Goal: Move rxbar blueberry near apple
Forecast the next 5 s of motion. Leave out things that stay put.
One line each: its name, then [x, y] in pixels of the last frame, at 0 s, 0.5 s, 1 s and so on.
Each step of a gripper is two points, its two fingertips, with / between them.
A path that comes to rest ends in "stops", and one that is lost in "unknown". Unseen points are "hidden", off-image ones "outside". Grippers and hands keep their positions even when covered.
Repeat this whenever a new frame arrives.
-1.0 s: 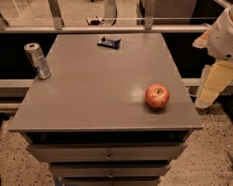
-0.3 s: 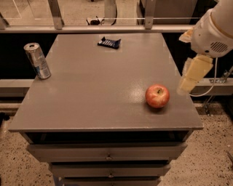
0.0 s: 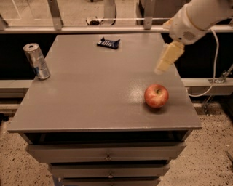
robot gripper with yellow fingers: [158, 72]/[163, 26] [147, 63]/[153, 22] [142, 61]/[148, 22] [127, 58]/[139, 24] [119, 55]/[133, 26] [112, 53]/[127, 28] [106, 50]/[122, 30] [103, 50]/[116, 33] [104, 48]/[108, 38] [106, 47]/[108, 40] [109, 44]/[111, 37]

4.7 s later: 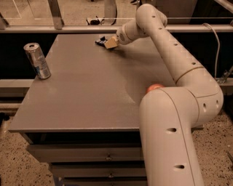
dark blue rxbar blueberry bar: [106, 43] [109, 39] [116, 42] [125, 50] [136, 58] [145, 65] [152, 72] [159, 78] [164, 81] [167, 83] [169, 85]
robot gripper with yellow fingers: [106, 48]/[108, 40] [110, 42]/[112, 36] [118, 45]/[119, 38] [127, 52]/[128, 44] [139, 61]/[139, 51] [149, 67]/[146, 56] [157, 74]/[153, 63] [166, 81]/[160, 69] [170, 84]/[165, 71] [175, 86]/[168, 72] [178, 90]/[168, 70]

